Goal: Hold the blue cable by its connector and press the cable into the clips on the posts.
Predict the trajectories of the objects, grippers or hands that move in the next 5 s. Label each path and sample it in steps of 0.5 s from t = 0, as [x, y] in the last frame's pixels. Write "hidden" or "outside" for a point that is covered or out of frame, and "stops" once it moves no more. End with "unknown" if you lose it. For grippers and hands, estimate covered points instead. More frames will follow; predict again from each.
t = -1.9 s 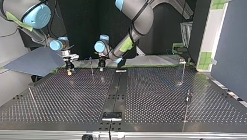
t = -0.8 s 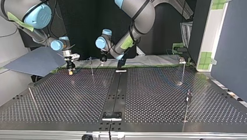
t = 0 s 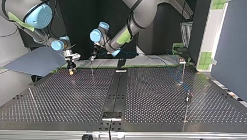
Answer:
robot's left gripper: [94, 59] [92, 52] [93, 54] [96, 53] [95, 54] stops

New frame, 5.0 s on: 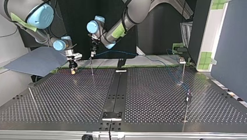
blue cable with connector: [136, 55] [136, 55] [137, 58] [137, 61] [139, 52] [140, 53] [140, 51] [139, 52] stops
robot's left gripper: [94, 55] [95, 54] [94, 53] [99, 45] [102, 42] [105, 35] [101, 38] [96, 42] [95, 50] [94, 56] [100, 50]
robot's right gripper: [75, 72] [76, 72] [77, 66] [77, 64] [80, 59] [80, 53] [80, 53] [79, 54] [78, 55] [76, 56] [76, 56]

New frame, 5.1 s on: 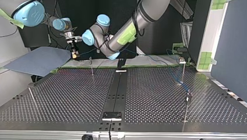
robot's left gripper: [100, 50] [96, 48] [100, 48] [100, 48] [103, 47] [106, 44] [101, 50] [104, 51] [105, 49] [107, 48] [110, 47]

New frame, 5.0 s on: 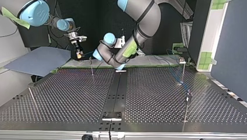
robot's left gripper: [110, 47] [110, 48] [109, 47] [107, 49] [108, 49] [108, 49] [109, 48] [109, 50] [109, 51] [108, 52] [105, 53]

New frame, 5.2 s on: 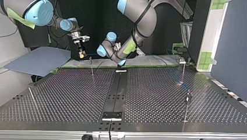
blue cable with connector: [140, 54] [139, 54] [139, 52] [139, 51] [138, 52] [136, 53] [135, 55] [135, 56] [134, 60] [134, 62] [134, 63]
robot's left gripper: [106, 55] [105, 59] [98, 57] [99, 57] [107, 55] [105, 57] [103, 58] [104, 59] [102, 62] [104, 64] [104, 64]
robot's right gripper: [84, 56] [80, 57] [77, 58] [76, 58] [74, 58] [70, 58] [69, 59] [70, 60] [69, 62] [70, 63] [69, 67]

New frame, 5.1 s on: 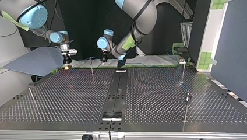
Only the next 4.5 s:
blue cable with connector: [134, 63] [133, 66] [133, 69] [132, 69] [132, 68] [133, 63] [133, 60] stops
robot's left gripper: [103, 64] [103, 66] [104, 70] [103, 73] [101, 67] [103, 64] [98, 60] [90, 55] [85, 50] [103, 47]
robot's right gripper: [69, 68] [68, 71] [67, 73] [67, 75] stops

